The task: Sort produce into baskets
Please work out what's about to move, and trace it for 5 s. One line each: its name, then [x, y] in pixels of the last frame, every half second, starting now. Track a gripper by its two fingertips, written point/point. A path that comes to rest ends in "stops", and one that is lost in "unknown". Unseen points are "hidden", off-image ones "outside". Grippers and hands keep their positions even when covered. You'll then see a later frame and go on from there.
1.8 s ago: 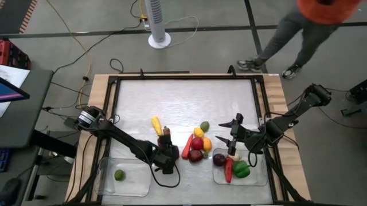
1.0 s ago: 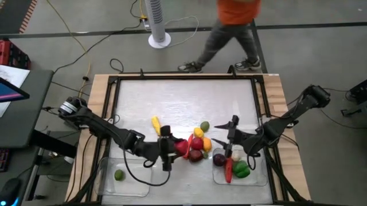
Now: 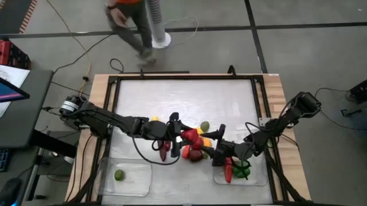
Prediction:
red bell pepper: [192, 139] [190, 137] [191, 137] [191, 137] [191, 137] [190, 136] [211, 142] [229, 149] [231, 157] [231, 162] [231, 161]
robot's left gripper: [193, 130]/[194, 141] [192, 130]/[192, 141] [192, 131]/[193, 141] [193, 131]/[193, 142] [193, 130]/[193, 142] [190, 121]/[191, 137] [183, 117]/[185, 134] [182, 123]/[184, 138] [178, 121]/[179, 136] [163, 114]/[164, 128] [158, 116]/[156, 127]
robot's right gripper: [198, 145]/[201, 133] [195, 146]/[195, 130] [194, 146]/[192, 133] [192, 145]/[190, 131] [191, 142]/[189, 130] [192, 142]/[190, 130] [207, 146]/[206, 133] [233, 156]/[231, 143] [233, 164]/[233, 149] [228, 145]/[228, 130] [217, 139]/[218, 125]

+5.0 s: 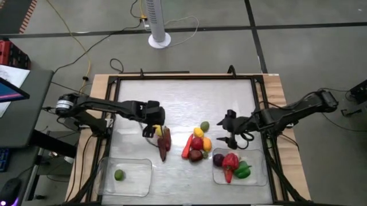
yellow squash: [157, 126] [157, 126] hidden hidden hidden [197, 120] [200, 120] [210, 129] [221, 137] [239, 153] [250, 166]
robot's left gripper: [158, 116]/[156, 127] [157, 119]/[153, 127] [158, 122]/[153, 127] [154, 122]/[152, 125] [174, 120]/[173, 125] [194, 116]/[194, 121] [201, 116]/[201, 121] [198, 110]/[199, 120] [186, 124]/[185, 138] [181, 133]/[179, 146] [180, 135]/[178, 148]
robot's right gripper: [217, 139]/[218, 125] [213, 138]/[213, 124] [212, 140]/[213, 125] [211, 140]/[211, 125] [206, 134]/[207, 119] [200, 130]/[202, 114] [200, 126]/[202, 116] [201, 124]/[202, 117] [214, 143]/[213, 136] [235, 159]/[234, 153] [245, 172]/[245, 162]

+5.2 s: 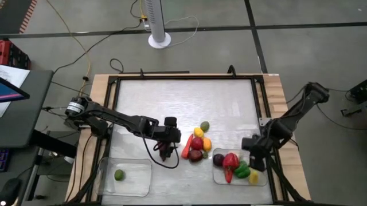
red and green chili pepper: hidden [167, 138] [167, 138] [167, 138] [170, 137] [174, 133] [196, 124] [210, 122] [212, 126] [213, 126] [215, 125]
robot's left gripper: [180, 132]/[178, 145] [167, 123]/[171, 134] [164, 128]/[171, 137] [165, 131]/[172, 139] [170, 132]/[175, 139] [176, 133]/[178, 136] [203, 117]/[204, 122] [212, 120]/[212, 125] [213, 125]/[213, 129] [215, 124]/[214, 128] [211, 113]/[211, 124]
robot's right gripper: [249, 168]/[251, 157] [232, 131]/[235, 120] [225, 123]/[230, 112] [227, 120]/[231, 109] [226, 121]/[230, 109] [226, 122]/[230, 110] [217, 121]/[223, 110] [212, 123]/[217, 110] [212, 134]/[215, 120] [212, 131]/[214, 122] [212, 129]/[214, 121]

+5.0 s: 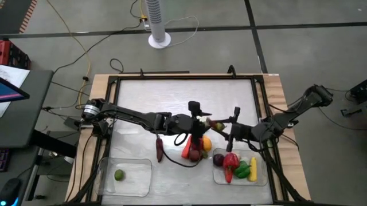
red and green chili pepper: [215, 125] [235, 147] [251, 158] [249, 161] stops
orange carrot: [187, 147] [187, 147] [187, 147] [187, 147] [187, 147] [187, 147] [187, 146] [186, 144] [183, 138] [184, 135] [184, 128]
robot's left gripper: [211, 113]/[211, 124] [201, 128]/[199, 139] [197, 134]/[197, 145] [193, 135]/[195, 145] [188, 134]/[189, 146] [183, 143]/[185, 154] [186, 146]/[189, 157] [182, 144]/[185, 155] [177, 137]/[180, 148] [179, 136]/[181, 145] [178, 134]/[179, 138]
robot's right gripper: [212, 129]/[214, 121] [230, 150]/[229, 142] [247, 160]/[246, 153] [246, 155]/[247, 144] [240, 140]/[243, 129] [238, 137]/[241, 126] [230, 126]/[235, 115] [229, 127]/[233, 116] [229, 128]/[233, 117] [229, 130]/[232, 119] [228, 132]/[232, 121]

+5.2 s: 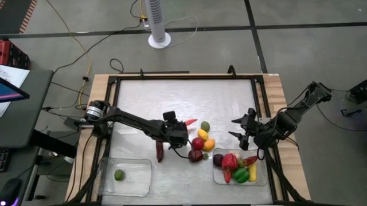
orange carrot: [185, 125] [204, 124] [210, 125] [211, 126] [212, 130] [221, 144] [228, 152] stops
robot's left gripper: [179, 124]/[180, 129] [197, 121]/[197, 127] [204, 121]/[204, 127] [206, 122]/[206, 128] [204, 119]/[205, 127] [198, 136]/[196, 147] [195, 137]/[194, 149] [193, 137]/[191, 149] [192, 137]/[190, 150] [196, 133]/[197, 145] [200, 136]/[200, 148]
robot's right gripper: [228, 132]/[232, 121] [218, 132]/[221, 120] [215, 135]/[216, 122] [214, 130]/[215, 122] [214, 130]/[214, 125] [228, 149]/[227, 144] [232, 155]/[231, 149] [235, 161]/[235, 151] [235, 157]/[236, 147] [228, 144]/[230, 134] [227, 142]/[230, 132]

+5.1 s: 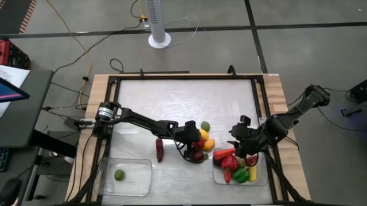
round red apple: [198, 144] [185, 147] [173, 151] [149, 165] [140, 170] [133, 173] [127, 176] stops
robot's left gripper: [200, 137]/[200, 149] [199, 137]/[198, 146] [187, 137]/[185, 147] [154, 161]/[152, 172] [139, 161]/[142, 175] [151, 137]/[157, 150] [153, 134]/[162, 141] [152, 135]/[162, 141] [153, 139]/[162, 147] [161, 138]/[166, 149] [170, 144]/[168, 157]
robot's right gripper: [227, 142]/[229, 132] [226, 142]/[228, 132] [223, 139]/[225, 128] [219, 138]/[221, 127] stops

